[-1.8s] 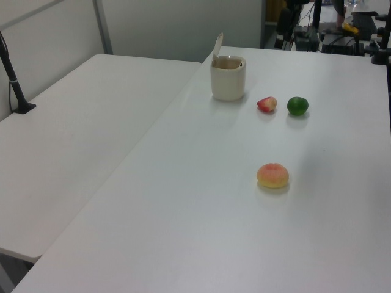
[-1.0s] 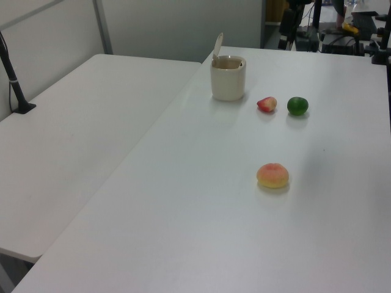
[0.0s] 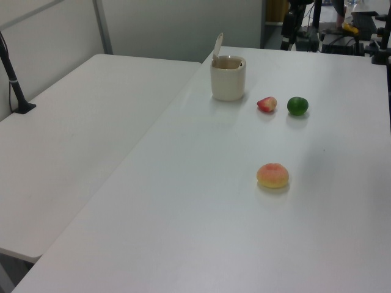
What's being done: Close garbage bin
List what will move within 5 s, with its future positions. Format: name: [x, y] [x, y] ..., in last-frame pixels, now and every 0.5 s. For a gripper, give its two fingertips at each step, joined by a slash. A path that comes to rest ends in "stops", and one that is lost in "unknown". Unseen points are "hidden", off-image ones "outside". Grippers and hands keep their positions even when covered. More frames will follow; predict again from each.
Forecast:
gripper: [290, 43]/[284, 50] [288, 47]/[287, 48] [284, 46]/[284, 46] [263, 35]/[263, 35] [242, 21]/[242, 22] [225, 21]/[225, 21] [217, 23]/[216, 23] [215, 33]/[215, 33] [218, 35]/[218, 35] [226, 41]/[226, 41] [235, 52]/[234, 53]

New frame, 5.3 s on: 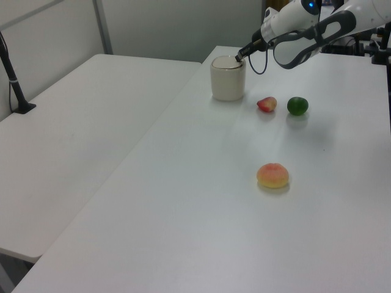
gripper: [238, 59]/[237, 59] [239, 61]/[238, 61] [239, 61]/[238, 61] [239, 61]/[238, 61] [239, 61]/[238, 61] [239, 61]/[238, 61] [241, 59]/[241, 59] [243, 54]/[242, 54] [254, 47]/[252, 48] [288, 34]/[276, 40] [313, 19]/[301, 25]

